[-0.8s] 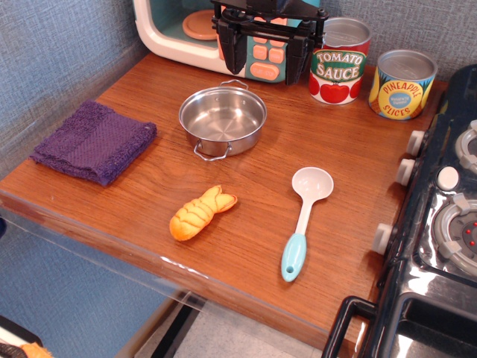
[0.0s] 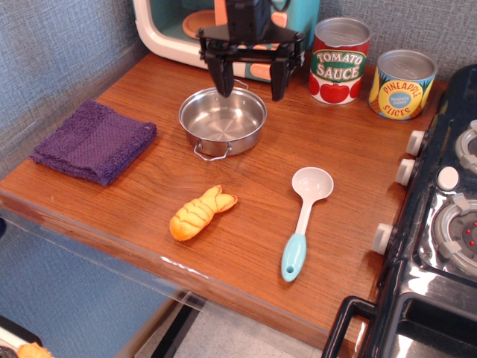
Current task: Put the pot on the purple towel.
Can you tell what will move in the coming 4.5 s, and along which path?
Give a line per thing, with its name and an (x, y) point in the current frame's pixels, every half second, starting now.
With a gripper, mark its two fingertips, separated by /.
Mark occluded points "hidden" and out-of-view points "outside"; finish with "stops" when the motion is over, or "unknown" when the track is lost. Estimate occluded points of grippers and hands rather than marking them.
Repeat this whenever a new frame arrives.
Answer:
small steel pot: (223, 121) (224, 121) (225, 122) (221, 111) (215, 93) (156, 105) (97, 116) (89, 124) (100, 122) (108, 119)
black robot gripper: (226, 96)/(277, 100) (237, 114)/(275, 117) (248, 132)/(273, 135) (252, 123)/(270, 126) (251, 96)/(265, 101) (193, 107)/(206, 111) (134, 118)/(147, 121) (126, 125)/(143, 128) (137, 118)/(175, 121) (169, 119)/(217, 125)

